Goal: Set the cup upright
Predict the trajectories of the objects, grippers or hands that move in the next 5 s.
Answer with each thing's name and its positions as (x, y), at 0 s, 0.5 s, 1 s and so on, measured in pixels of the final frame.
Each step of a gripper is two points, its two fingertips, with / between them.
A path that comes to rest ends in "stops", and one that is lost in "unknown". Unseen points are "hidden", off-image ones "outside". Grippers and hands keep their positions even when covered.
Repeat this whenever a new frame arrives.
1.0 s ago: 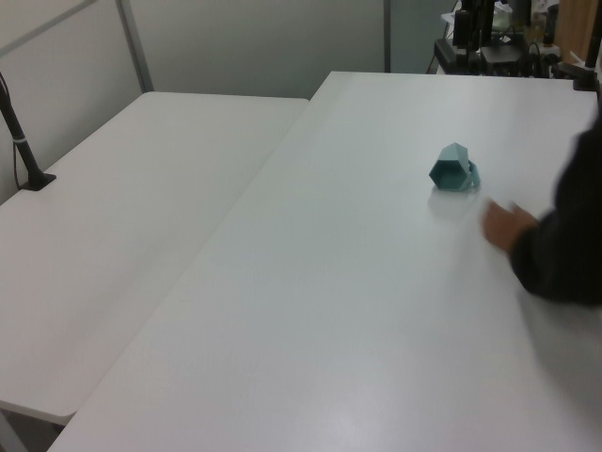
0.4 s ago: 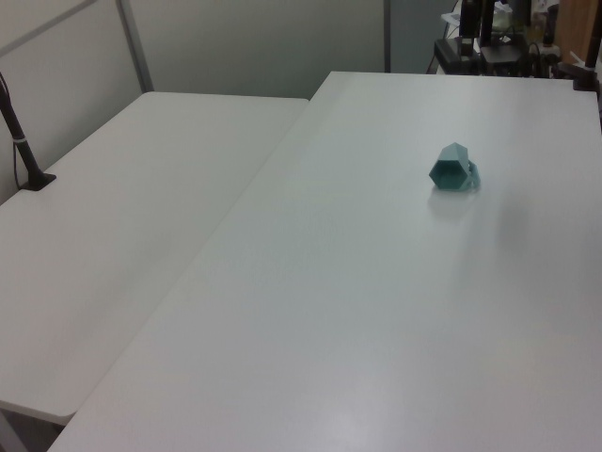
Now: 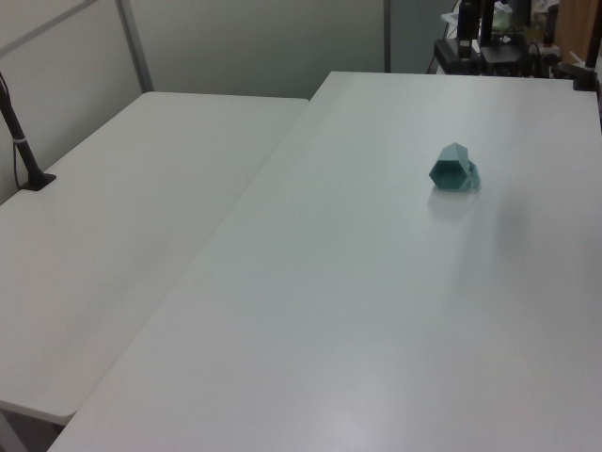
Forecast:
teal hexagonal cup: (453, 169) (453, 169) (453, 169) (453, 169) (453, 169) (453, 169) (453, 168) (453, 168) (451, 165) (438, 147) (428, 148)
gripper: (472, 37)/(463, 56) (457, 62)/(444, 97) (441, 108)/(432, 151) (444, 128)/(438, 167) (449, 135)/(445, 175) (456, 135)/(450, 174) (455, 132)/(448, 168) (453, 148)/(452, 154) (452, 148)/(451, 151) (441, 124)/(440, 128) (440, 130)/(438, 133)

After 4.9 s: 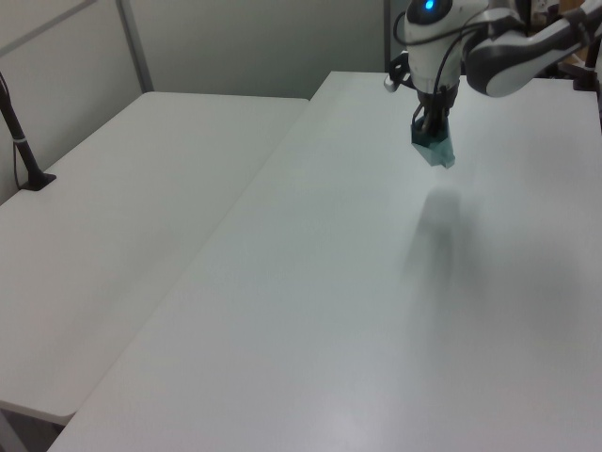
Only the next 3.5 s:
teal hexagonal cup: (432, 143) (416, 164) (411, 184) (411, 196) stops
gripper: (441, 125)/(439, 128) (429, 147)/(427, 149) (422, 173)/(419, 175) (421, 183)/(419, 185) (425, 186)/(418, 192) (429, 158)/(405, 174) (425, 88)/(399, 100) (462, 38)/(449, 49)

